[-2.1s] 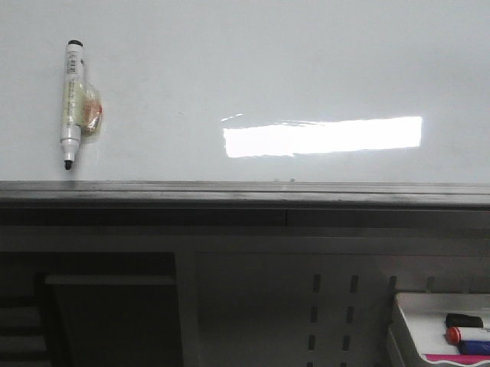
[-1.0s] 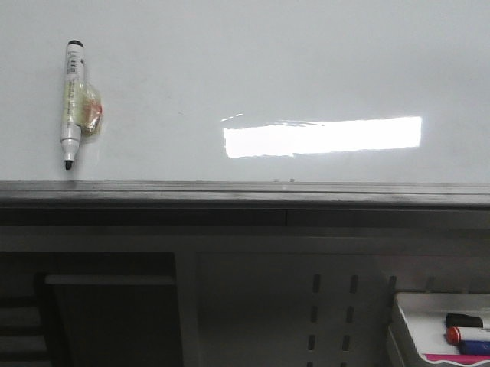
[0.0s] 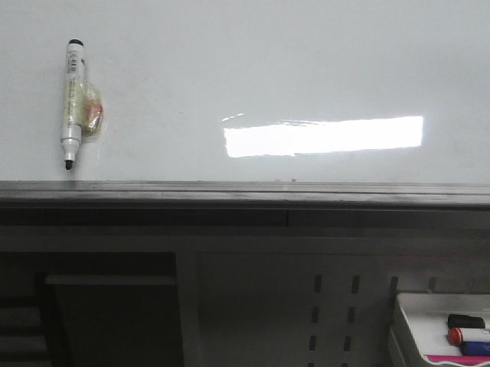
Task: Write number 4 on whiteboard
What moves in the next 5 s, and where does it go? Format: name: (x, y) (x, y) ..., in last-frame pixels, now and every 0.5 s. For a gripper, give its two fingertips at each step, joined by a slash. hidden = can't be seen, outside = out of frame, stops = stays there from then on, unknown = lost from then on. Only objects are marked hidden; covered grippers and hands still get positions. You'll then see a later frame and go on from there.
white marker with taped red magnet: (77, 105) (77, 105) (77, 105) (81, 104) (89, 104) (96, 103) (140, 83) (187, 60) (183, 62) (186, 60) (203, 39)
robot's left gripper: outside outside outside outside (53, 127)/(100, 127) (78, 163)/(85, 163) (114, 113)/(119, 118) (130, 130)/(132, 140) (130, 130)/(132, 140) (127, 119)/(133, 149) (11, 55)/(41, 81)
robot's right gripper: outside outside outside outside outside outside outside (330, 0)/(372, 6) outside outside outside

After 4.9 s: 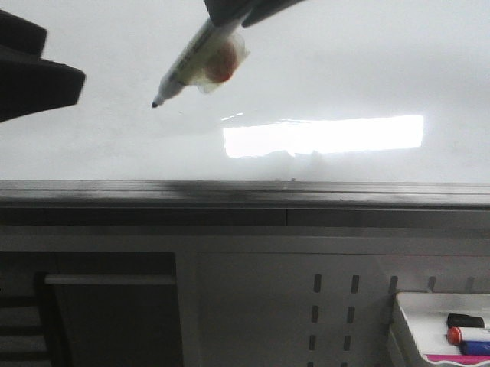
white marker with taped red magnet: (208, 47) (181, 5) (203, 36) (214, 58) (179, 51) (129, 83) (104, 90) (80, 75) (45, 76) (52, 100) (50, 105)
robot's left gripper: (43, 55)/(71, 87) outside outside outside outside (40, 81)/(62, 121) (90, 140)/(110, 173) (94, 145)/(100, 152) (35, 122)/(44, 120) (39, 145)/(71, 137) outside/(22, 21)
robot's right gripper: outside outside (220, 23)/(231, 22) outside (234, 21)/(244, 19) (186, 34)/(198, 33) (152, 13)/(166, 12) (147, 15)/(190, 10) outside outside outside

